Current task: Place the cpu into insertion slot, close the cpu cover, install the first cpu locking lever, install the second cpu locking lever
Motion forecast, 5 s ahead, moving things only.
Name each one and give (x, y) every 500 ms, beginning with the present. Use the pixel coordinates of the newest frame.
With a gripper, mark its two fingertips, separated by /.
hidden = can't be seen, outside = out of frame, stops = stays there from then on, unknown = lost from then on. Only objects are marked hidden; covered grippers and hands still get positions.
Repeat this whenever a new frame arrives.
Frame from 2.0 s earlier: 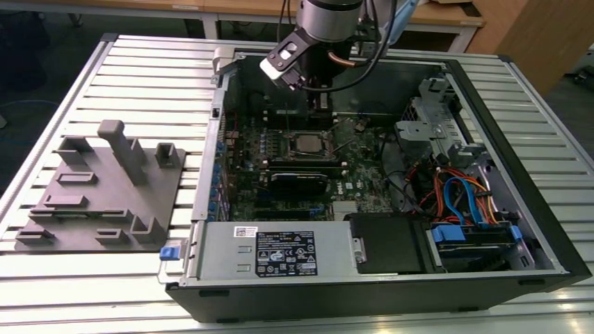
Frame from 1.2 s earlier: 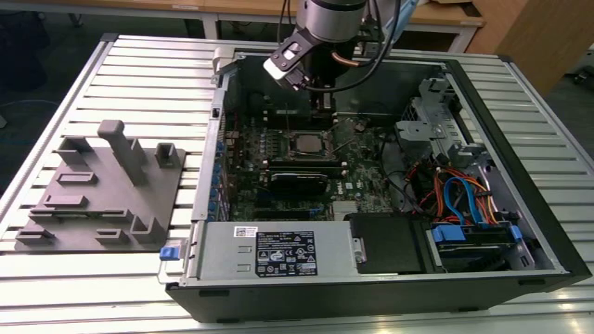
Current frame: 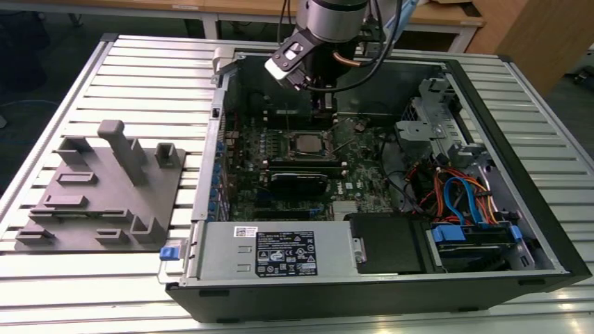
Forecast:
gripper: (315, 130)/(315, 130) (316, 130)/(316, 130) (317, 130)/(317, 130) (318, 130)/(318, 130) (318, 130)/(318, 130) (318, 129)/(318, 129) (318, 128)/(318, 128) (320, 128)/(320, 128) (323, 128)/(323, 128) stops

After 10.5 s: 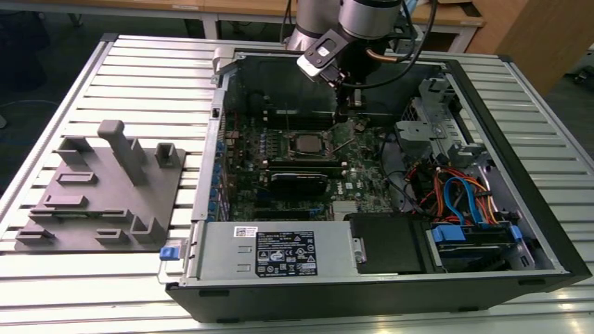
gripper: (339, 128)/(339, 128) (339, 128)/(339, 128) (342, 128)/(342, 128) (347, 128)/(347, 128) (351, 128)/(351, 128) (354, 129)/(354, 129) (359, 131)/(359, 131) (361, 132)/(361, 132) (360, 134)/(360, 134) (356, 134)/(356, 134) (355, 134)/(355, 134)

